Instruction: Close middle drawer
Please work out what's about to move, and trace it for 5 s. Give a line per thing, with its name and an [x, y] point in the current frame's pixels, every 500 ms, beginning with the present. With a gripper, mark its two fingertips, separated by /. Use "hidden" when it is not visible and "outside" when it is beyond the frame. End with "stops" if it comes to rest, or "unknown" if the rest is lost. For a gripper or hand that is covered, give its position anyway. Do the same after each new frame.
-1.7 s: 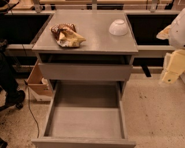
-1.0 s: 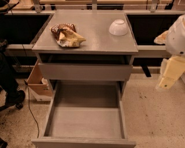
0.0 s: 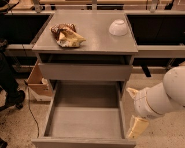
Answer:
grey middle drawer: [86, 114] [86, 114] [86, 114] [86, 114] [86, 114] [86, 114] [86, 114] [86, 114] [86, 109] [86, 103] [87, 98]
robot gripper: [127, 89]/[128, 138] [126, 92]/[126, 140] [121, 104]/[119, 145] [111, 118]/[107, 147] [99, 127]/[93, 147] [96, 123]/[89, 147] [94, 119]/[84, 147] [92, 117]/[82, 147] [89, 117]/[82, 138] [86, 118]/[82, 127] [85, 114]/[83, 119]

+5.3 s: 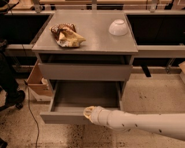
grey middle drawer: [87, 96] [87, 96] [87, 96] [87, 96] [87, 96] [87, 96] [87, 96] [87, 94] [87, 90] [87, 87] [87, 85]
robot gripper: [85, 110]/[84, 114] [84, 108]/[82, 114] [81, 119]/[80, 122] [82, 119]/[82, 122] [85, 119]/[84, 121] [87, 119]/[86, 121] [87, 119]/[87, 121] [90, 118]/[89, 120] [92, 113]/[91, 115] [93, 108]/[93, 111] [93, 106]/[93, 108]

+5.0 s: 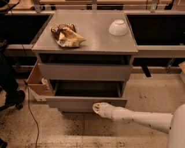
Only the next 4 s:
grey middle drawer: [87, 85] [88, 83] [88, 81] [88, 80] [88, 79] stops
robot gripper: [93, 106]/[93, 108] [93, 102]/[92, 104] [92, 100]/[92, 102] [92, 98]/[92, 100] [92, 96]/[92, 98] [91, 95]/[91, 97] [91, 94]/[91, 96] [93, 94]/[93, 96] [99, 96]/[99, 98]

